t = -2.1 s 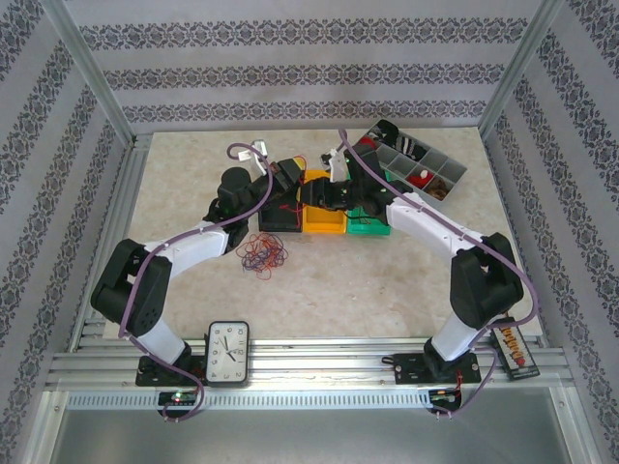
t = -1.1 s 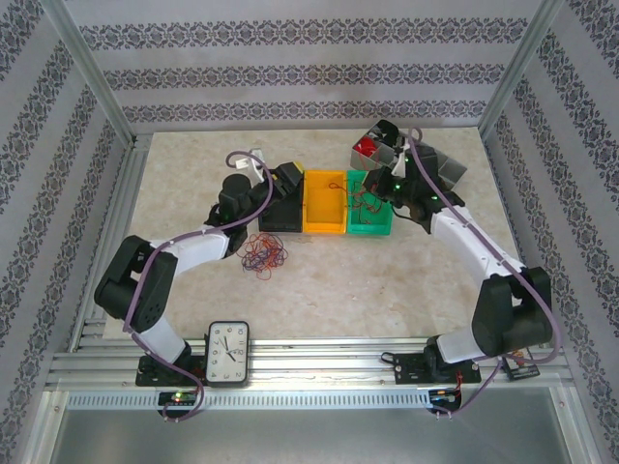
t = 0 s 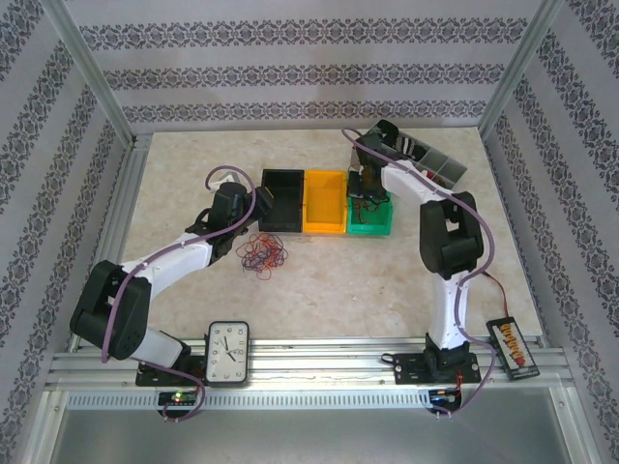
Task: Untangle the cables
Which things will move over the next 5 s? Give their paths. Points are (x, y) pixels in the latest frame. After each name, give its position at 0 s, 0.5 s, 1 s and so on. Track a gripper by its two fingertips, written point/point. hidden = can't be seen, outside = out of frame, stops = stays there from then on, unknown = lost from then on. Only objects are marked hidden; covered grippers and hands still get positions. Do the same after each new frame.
red cable: (263, 256) (263, 256) (263, 256) (263, 256) (263, 256) (263, 256) (265, 256) (270, 254) (285, 241) (295, 230) (297, 226)
dark blue cable: (266, 252) (266, 252) (266, 252) (266, 252) (266, 252) (266, 252) (267, 253) (276, 255) (303, 257) (316, 255) (314, 254)
dark blue cable: (257, 256) (257, 256) (257, 256) (257, 256) (257, 256) (258, 256) (259, 258) (267, 259) (294, 259) (307, 257) (305, 256)
orange cable: (262, 253) (262, 253) (262, 253) (262, 253) (263, 253) (265, 253) (267, 254) (276, 257) (304, 262) (314, 260) (312, 258)
robot's left gripper: (251, 203)/(265, 194) (252, 201)/(266, 192) (250, 203)/(265, 193) (244, 220)/(259, 212) (249, 238)/(262, 233) (252, 245)/(261, 242) (258, 249)/(258, 249) (254, 229)/(255, 229) (239, 193)/(240, 193) (258, 159)/(258, 159) (277, 152)/(278, 152)
robot's right gripper: (359, 194)/(360, 194) (362, 200)/(364, 201) (369, 178)/(382, 182) (359, 194)/(372, 198) (356, 203)/(369, 206) (355, 203)/(368, 206) (312, 227)/(324, 226) (266, 243)/(276, 240) (300, 264)/(310, 261) (331, 245)/(344, 246) (305, 220)/(317, 217)

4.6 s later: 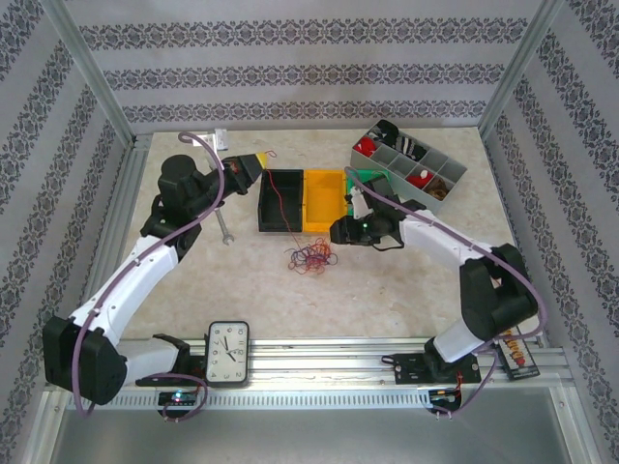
red cable: (295, 228) (297, 225) (312, 221) (335, 216) (346, 211) (355, 206) (403, 195) (461, 183) (453, 182) (426, 179) (398, 172)
dark blue cable: (315, 254) (313, 254) (318, 252) (326, 247) (331, 246) (334, 245) (326, 248) (315, 252) (310, 250) stops
dark blue cable: (307, 256) (305, 255) (308, 254) (316, 251) (320, 250) (323, 248) (316, 250) (306, 254) (302, 252) stops
orange cable: (313, 259) (311, 258) (317, 253) (328, 247) (331, 246) (332, 246) (325, 250) (315, 254) (311, 253) stops
robot's left gripper: (263, 156)/(263, 156) (278, 153)/(278, 153) (277, 151)/(278, 151) (282, 208)/(296, 209) (310, 249)/(324, 259) (317, 252)/(324, 257) (316, 258)/(317, 259) (298, 264)/(298, 264) (290, 265)/(291, 265) (294, 253)/(294, 254) (292, 254)/(293, 254)
robot's right gripper: (332, 238)/(345, 239) (296, 220)/(308, 216) (286, 202)/(286, 202) (330, 186)/(331, 186) (336, 188)/(336, 188) (347, 185)/(348, 185) (402, 162)/(402, 163) (471, 167)/(471, 168) (472, 165)/(472, 166) (425, 124)/(426, 125) (391, 121)/(392, 122)

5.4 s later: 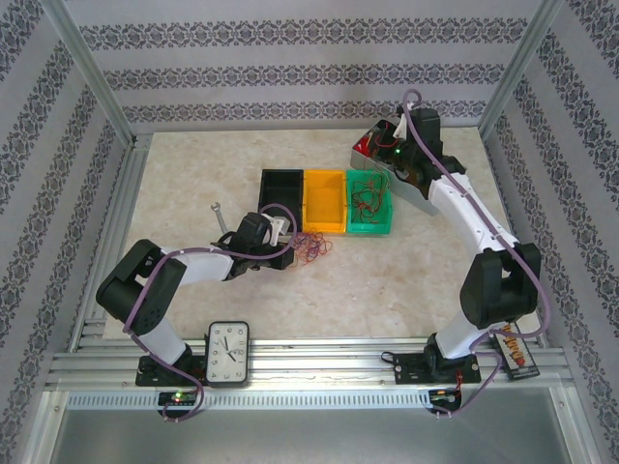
red cable: (376, 166) (375, 165) (384, 159) (374, 166) (368, 175) (363, 188) (354, 190) (345, 188) (344, 199) (343, 207) (343, 207)
robot's right gripper: (372, 140)/(372, 140) (375, 134)/(376, 134) (384, 122)/(384, 122) (369, 139)/(370, 139) (363, 150)/(363, 151) (365, 177)/(365, 177) (363, 183)/(368, 186) (368, 172)/(377, 176) (335, 179)/(346, 182) (320, 193)/(333, 193) (318, 204)/(329, 200)

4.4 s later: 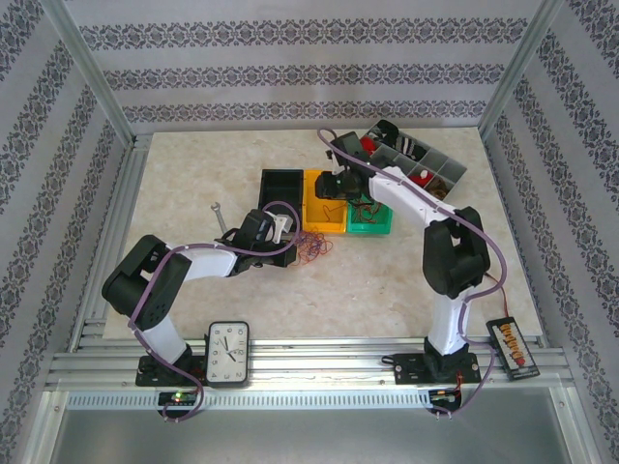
red cable: (343, 207) (343, 207) (343, 207) (343, 207) (343, 207) (356, 202) (365, 202) stops
robot's right gripper: (321, 191)/(333, 192) (320, 204)/(331, 201) (322, 210)/(332, 205) (325, 208)/(330, 206) (325, 213)/(327, 213) (341, 185)/(341, 185) (366, 196)/(367, 196) (361, 203)/(362, 203) (363, 180)/(373, 183) (313, 230)/(323, 228) (314, 242)/(316, 242)

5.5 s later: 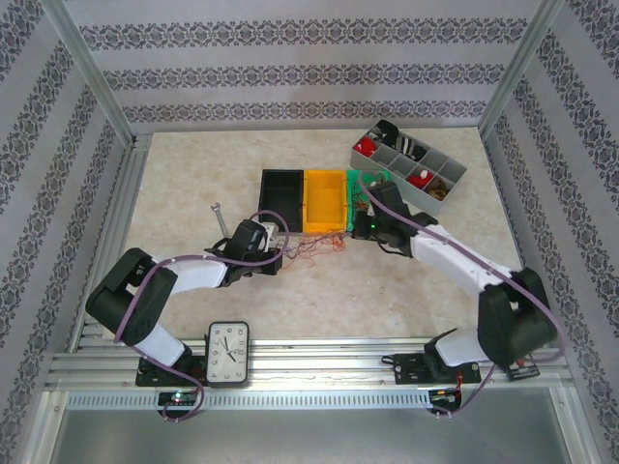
dark blue cable: (321, 242) (365, 238) (406, 243) (398, 221) (377, 192) (357, 163) (330, 194) (330, 208) stops
dark blue cable: (299, 249) (307, 246) (312, 242) (299, 249) (280, 260) (262, 271) (262, 271) (262, 271) (262, 271) (265, 265) (272, 247)
orange cable: (317, 248) (319, 252) (276, 252) (256, 250) (244, 247) (233, 245) stops
robot's left gripper: (278, 259)/(279, 259) (258, 256)/(259, 256) (219, 245)/(220, 245) (181, 254)/(182, 253) (207, 241)/(208, 240) (215, 234)/(216, 233) stops
robot's right gripper: (359, 225)/(359, 225) (413, 232)/(415, 233) (436, 244)/(438, 247) (448, 253)/(451, 255) (437, 223)/(438, 225) (369, 158)/(371, 158) (328, 180)/(337, 183) (281, 228)/(293, 225) (269, 283)/(278, 271) (265, 276)/(272, 265) (285, 246)/(285, 246)

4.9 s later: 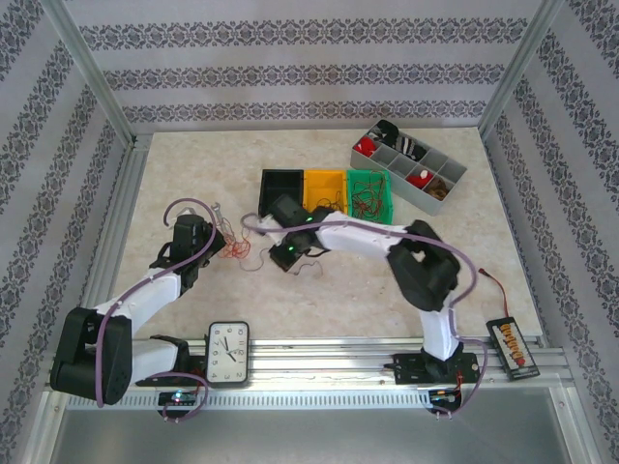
dark blue cable: (268, 260) (288, 196) (307, 199) (359, 141) (363, 133) (331, 164) (327, 180) (324, 195) (322, 203) stops
orange cable: (233, 244) (237, 244) (238, 251) (236, 254) (236, 255) (236, 255) (236, 255) (236, 255) (237, 256) (239, 256) (245, 255)
robot's left gripper: (215, 233)/(216, 233) (224, 231)/(224, 231) (231, 241)/(245, 232) (228, 248)/(248, 236) (229, 249)/(251, 237) (230, 248)/(252, 236) (230, 248)/(252, 236) (230, 248)/(252, 236) (231, 249)/(251, 239) (235, 248)/(251, 239) (245, 245)/(245, 244)
robot's right gripper: (277, 259)/(277, 259) (361, 166)/(362, 166) (372, 153)/(372, 153) (377, 105)/(378, 105) (375, 92)/(376, 92) (349, 115)/(349, 115) (334, 144)/(334, 144) (320, 177)/(320, 177) (326, 174)/(330, 175) (319, 171)/(330, 172) (318, 193)/(328, 194)

